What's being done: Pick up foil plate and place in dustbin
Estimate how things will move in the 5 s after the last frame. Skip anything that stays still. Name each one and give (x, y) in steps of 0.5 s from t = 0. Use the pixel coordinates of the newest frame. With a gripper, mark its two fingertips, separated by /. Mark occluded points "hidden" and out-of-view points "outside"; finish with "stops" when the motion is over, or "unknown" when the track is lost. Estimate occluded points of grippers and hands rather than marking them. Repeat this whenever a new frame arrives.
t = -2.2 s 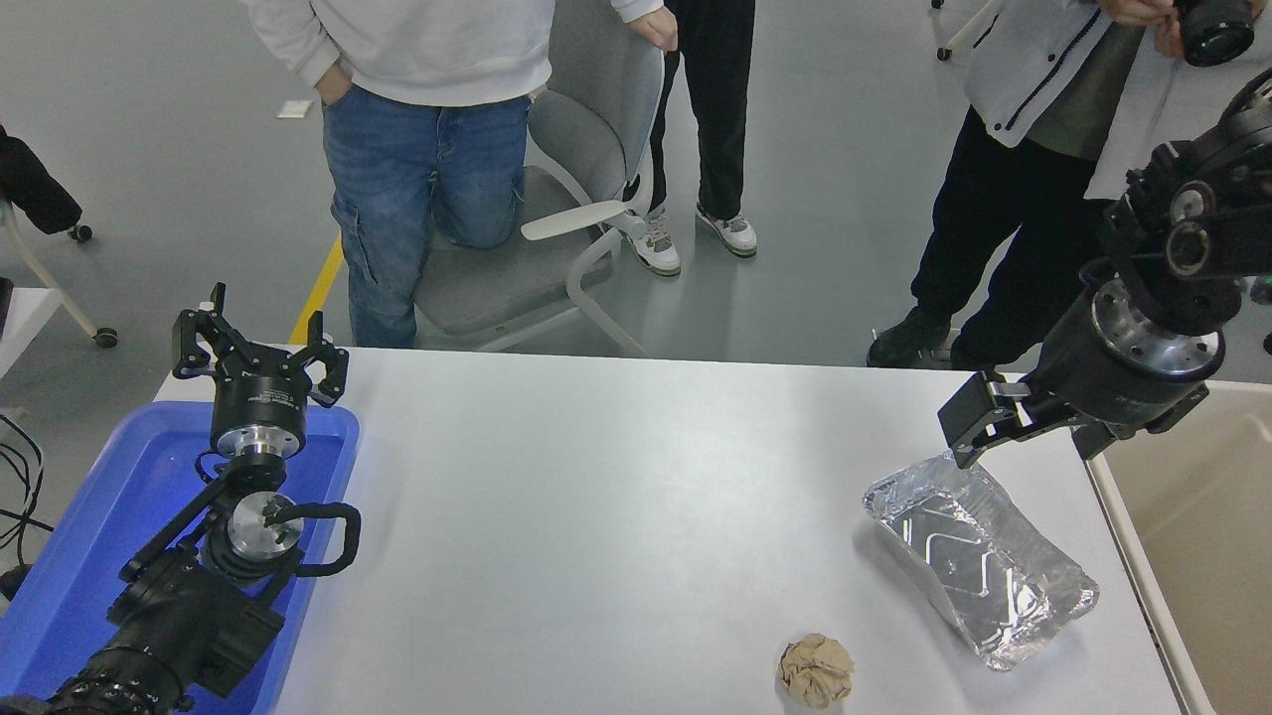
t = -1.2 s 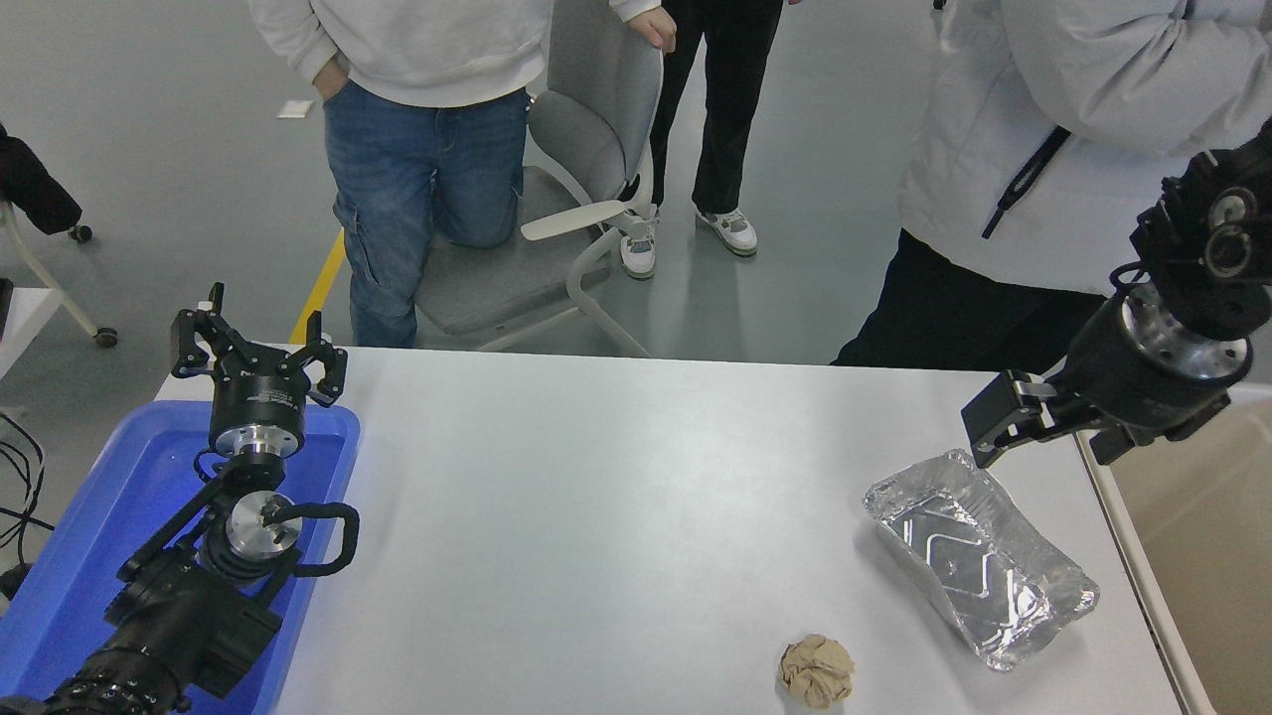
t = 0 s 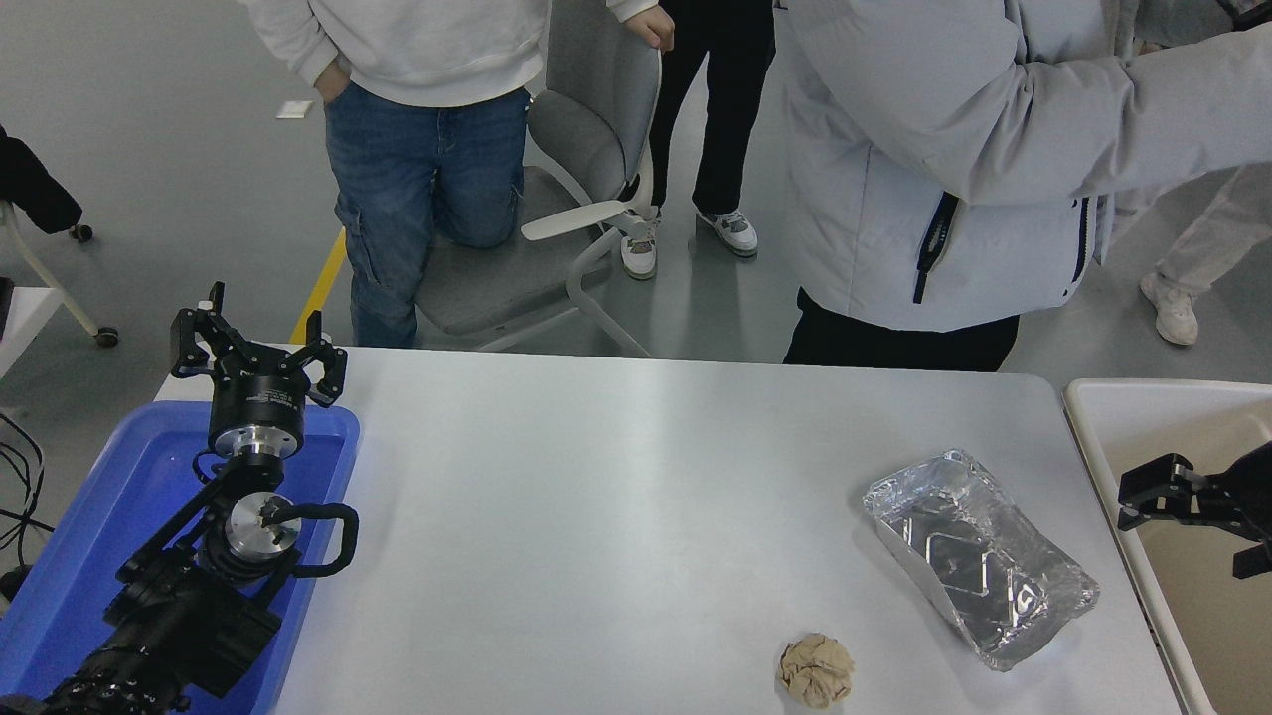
silver foil plate: (978, 558) (978, 558) (978, 558) (978, 558) (978, 558) (978, 560) (976, 570) (980, 567) (1008, 553) (1051, 526) (1083, 489)
robot's right gripper: (1133, 527)/(1243, 570) (1083, 570)/(1181, 623) (1034, 604)/(1124, 658) (1019, 605)/(1103, 655) (1030, 615)/(1082, 646) (1048, 632)/(1058, 638) (1053, 639)/(1053, 639) (1058, 634)/(1058, 634) (1099, 612)/(1099, 612) (1148, 587)/(1148, 587) (1198, 545)/(1198, 545)

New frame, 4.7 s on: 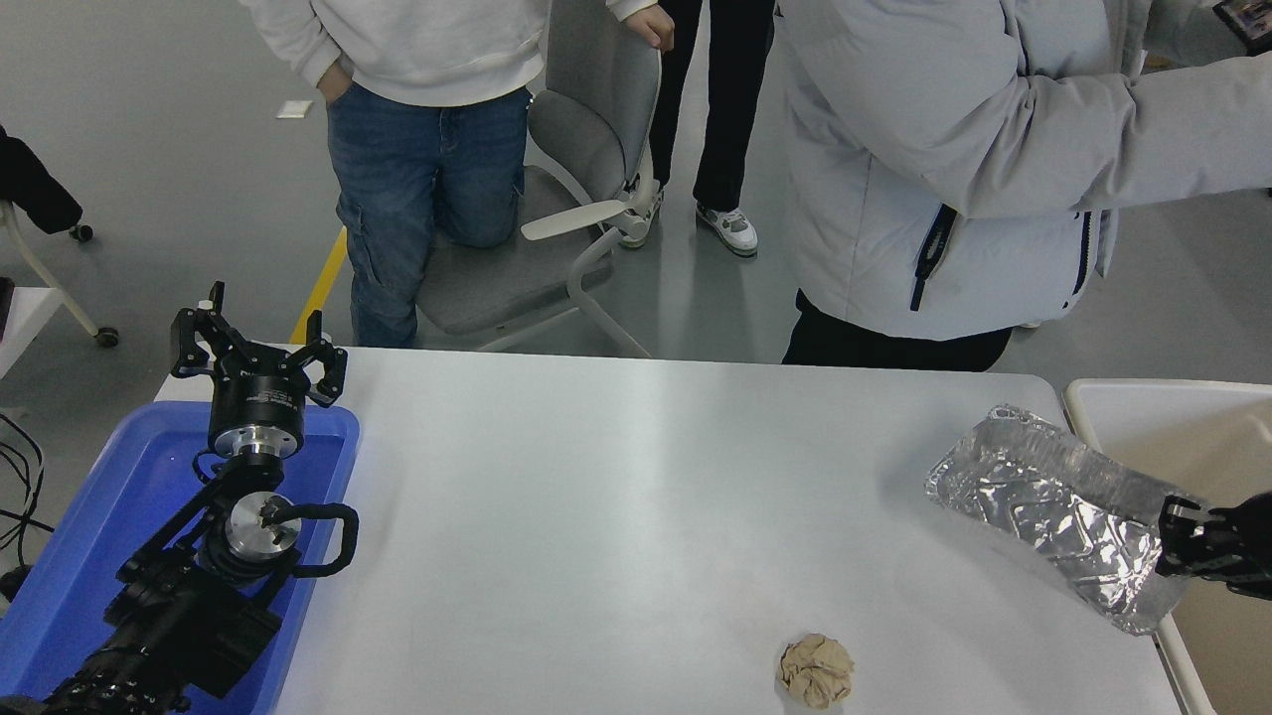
silver foil plate: (1067, 514) (1094, 470) (1127, 407) (1221, 309) hidden hidden hidden (1270, 514) hidden hidden hidden
robot's right gripper: (1169, 574)/(1169, 574) (1212, 525)/(1212, 525) (1248, 462)/(1248, 462) outside outside outside outside outside outside outside (1251, 357)/outside

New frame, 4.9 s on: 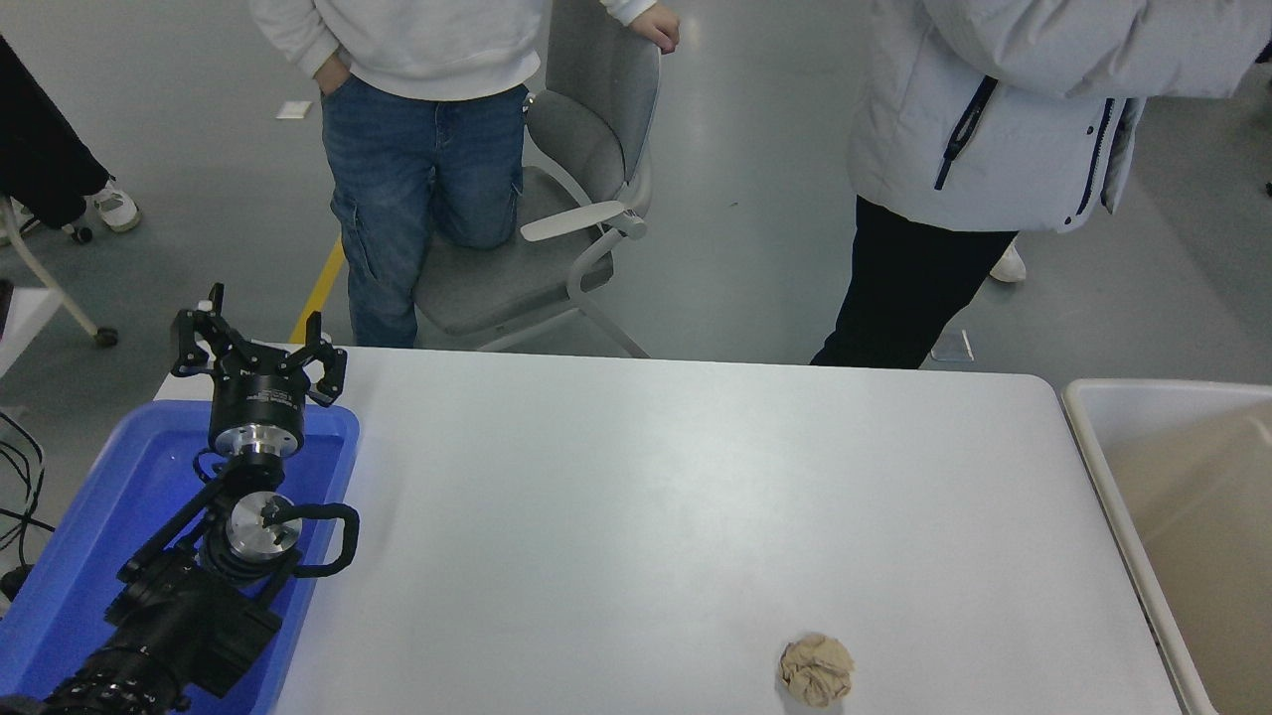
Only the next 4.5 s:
robot's right gripper: outside (1193, 360)/(1257, 430) outside outside outside outside outside outside/(1207, 86) (1029, 80)/(1102, 149) (981, 252)/(1086, 280)

